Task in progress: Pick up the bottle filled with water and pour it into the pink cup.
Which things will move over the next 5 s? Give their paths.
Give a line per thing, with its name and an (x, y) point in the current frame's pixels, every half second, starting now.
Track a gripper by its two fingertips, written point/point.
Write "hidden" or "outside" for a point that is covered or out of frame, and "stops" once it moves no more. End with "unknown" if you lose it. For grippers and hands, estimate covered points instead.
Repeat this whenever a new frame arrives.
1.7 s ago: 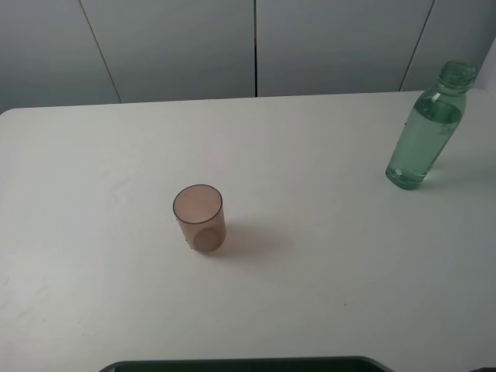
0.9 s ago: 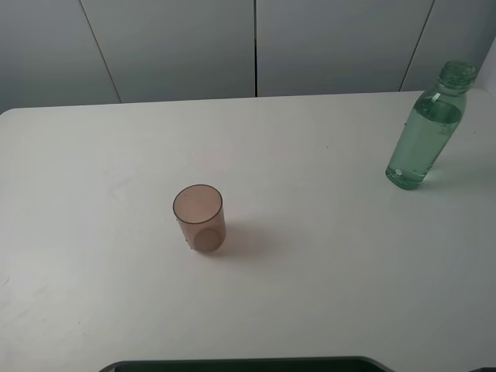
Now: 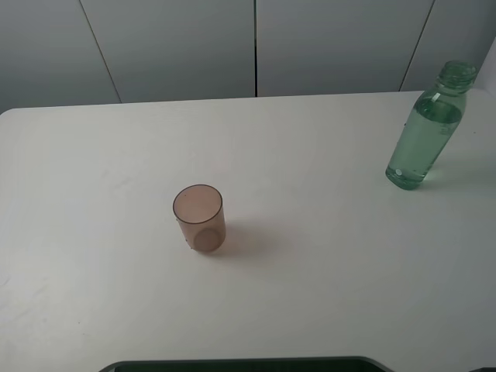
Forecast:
black robot gripper: outside outside outside (456, 25)/(488, 25) (412, 52)/(475, 54) (409, 72)/(470, 74) (402, 86)/(464, 88) (401, 97)/(462, 99) (406, 105)/(466, 107) (400, 112)/(461, 115) (394, 120)/(455, 122)

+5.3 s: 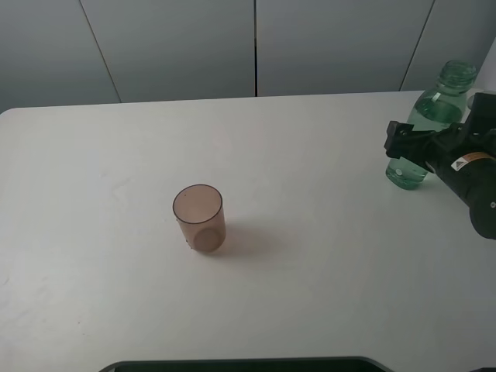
green transparent water bottle: (429, 128) (430, 127) (427, 128) (431, 98) (400, 108) (362, 127) (333, 145) (310, 162) (294, 164) (284, 166) (280, 169)
black robot gripper: (391, 124)/(453, 126) (398, 124)/(446, 127) (396, 125)/(442, 128) (394, 101)/(444, 102) (366, 117)/(414, 113) (333, 140)/(377, 123) (310, 161)/(346, 133) (293, 180)/(323, 146) (284, 184)/(308, 146) (281, 187)/(299, 145) (279, 191)/(292, 148)

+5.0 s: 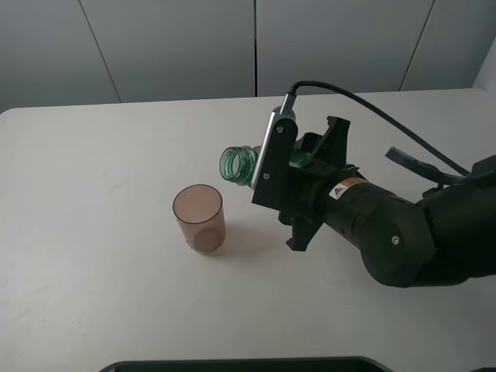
green transparent water bottle: (280, 170) (268, 156) (273, 166) (271, 164) (273, 165) (269, 159) (269, 159) (269, 160) (270, 163) stops
black robot gripper: (279, 191)/(291, 148) (268, 178)/(279, 135) (269, 188)/(275, 143) (270, 186)/(271, 141) (273, 187)/(271, 141) (270, 181)/(268, 136) (271, 181)/(265, 136) (271, 181)/(264, 136) (274, 184)/(263, 139) stops

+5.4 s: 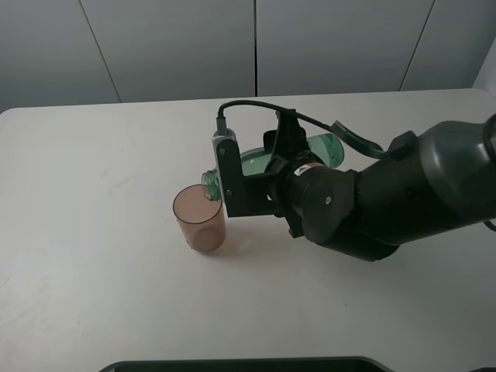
green transparent water bottle: (274, 164) (273, 162) (273, 159) (272, 157) (270, 155) (269, 152) (268, 151) (268, 149) (268, 148) (267, 146) (267, 143)
black robot gripper: (277, 184)/(265, 140) (276, 182)/(264, 138) (276, 180)/(264, 135) (276, 178)/(263, 133) (275, 176)/(260, 132) (274, 173)/(259, 130) (274, 172)/(258, 128) (274, 170)/(258, 127) (274, 168)/(257, 125) (274, 167)/(257, 124) (273, 164)/(255, 122)

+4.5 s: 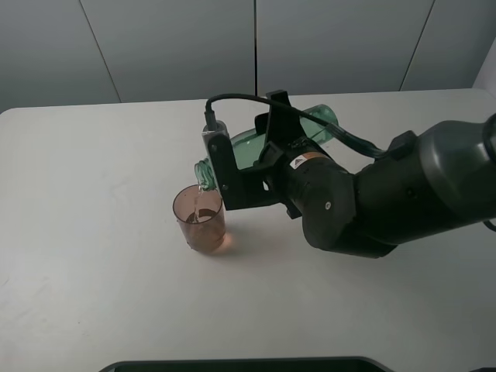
green transparent water bottle: (267, 146) (266, 143) (266, 141) (265, 139) (266, 139) (265, 141) (267, 129) (312, 83) (356, 38) (421, 15) (480, 17)
black robot gripper: (274, 167)/(257, 124) (273, 164)/(255, 122) (272, 162)/(254, 120) (272, 160)/(254, 118) (272, 160)/(254, 118) (271, 162)/(255, 119) (269, 150)/(265, 102) (301, 101)/(318, 62) (333, 51)/(371, 22) (390, 16)/(441, 6) (452, 12)/(487, 14)

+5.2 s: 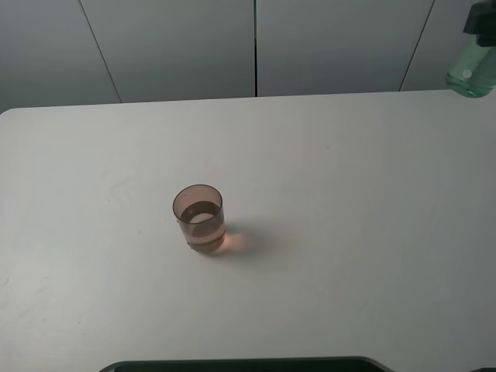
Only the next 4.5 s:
green transparent water bottle: (494, 20) (455, 73) (437, 100) stops
black robot gripper: (470, 16)/(494, 19) (425, 75)/(472, 77) (405, 102)/(453, 104) (403, 100)/(462, 102) (416, 72)/(475, 75) (443, 30)/(491, 33) outside outside outside outside

